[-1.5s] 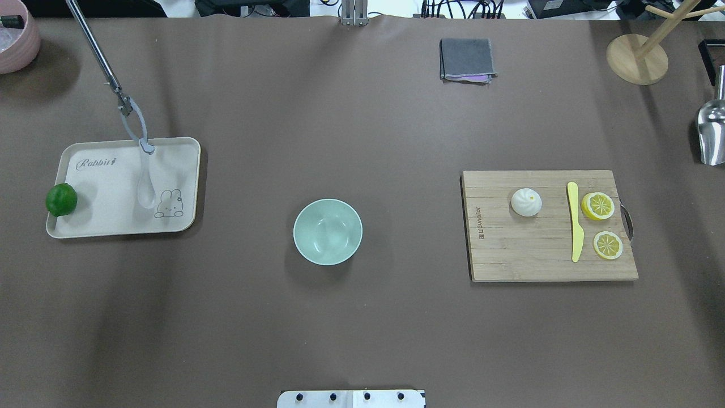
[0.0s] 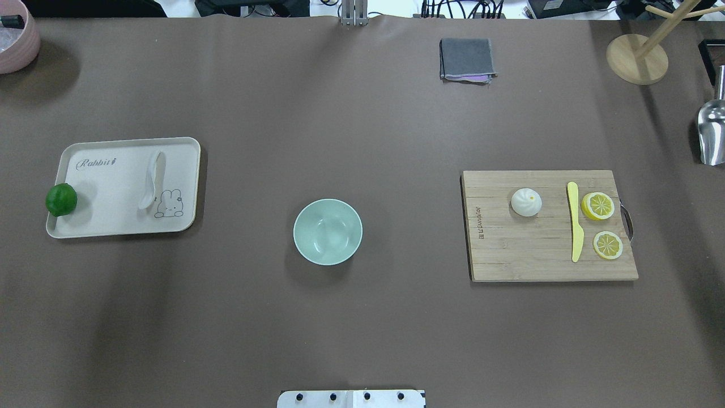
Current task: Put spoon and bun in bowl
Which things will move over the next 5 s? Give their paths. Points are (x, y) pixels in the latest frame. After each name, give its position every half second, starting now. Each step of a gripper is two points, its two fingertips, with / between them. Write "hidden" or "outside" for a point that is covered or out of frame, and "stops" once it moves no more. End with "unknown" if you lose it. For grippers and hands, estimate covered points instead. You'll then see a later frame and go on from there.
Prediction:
white soup spoon: (149, 182) (149, 182) (149, 182) (149, 182) (149, 182) (149, 183) (147, 184) (146, 185) (198, 168) (285, 193) (323, 223)
robot's left gripper: outside outside outside (77, 170)/(114, 170) (125, 167)/(156, 168) (138, 172)/(164, 174) (148, 177)/(163, 178) (156, 178)/(163, 178) (205, 163)/(213, 163) (298, 186)/(305, 186) (312, 204)/(331, 202)
robot's right gripper: outside outside outside (650, 178)/(687, 173) (598, 182)/(634, 179) (591, 187)/(627, 183) (590, 188)/(626, 184) (589, 189)/(626, 185) (568, 187)/(606, 183) (540, 198)/(578, 193) (529, 208)/(565, 202)

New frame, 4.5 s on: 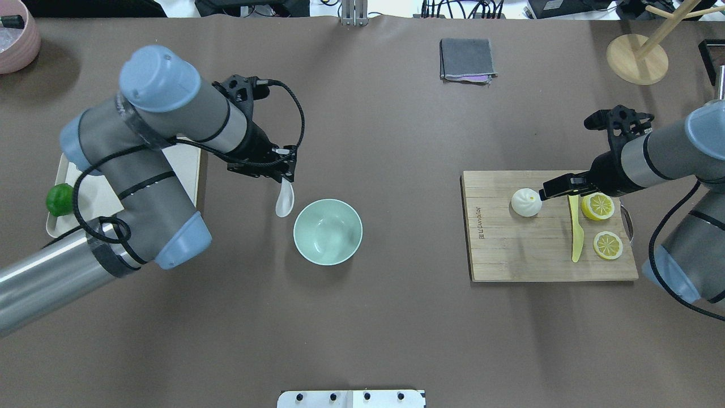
white soup spoon: (285, 193) (323, 223) (327, 227) (327, 226) (327, 226) stops
white steamed bun: (526, 202) (526, 202) (521, 202) (469, 200) (410, 205) (329, 237) (324, 245) stops
robot's left gripper: (298, 186)/(305, 186) (312, 204)/(331, 202) (292, 196)/(331, 191) (223, 165)/(261, 161) (116, 147)/(148, 151) (82, 144)/(113, 151) (75, 144)/(107, 151) outside/(21, 134) outside outside outside
robot's right gripper: (540, 198)/(578, 193) (529, 208)/(565, 202) (512, 211)/(543, 205) (502, 201)/(511, 200) (408, 210)/(416, 209) (330, 244)/(336, 243) (313, 238)/(343, 237) (417, 197)/(461, 197) (616, 156)/(657, 149) outside outside

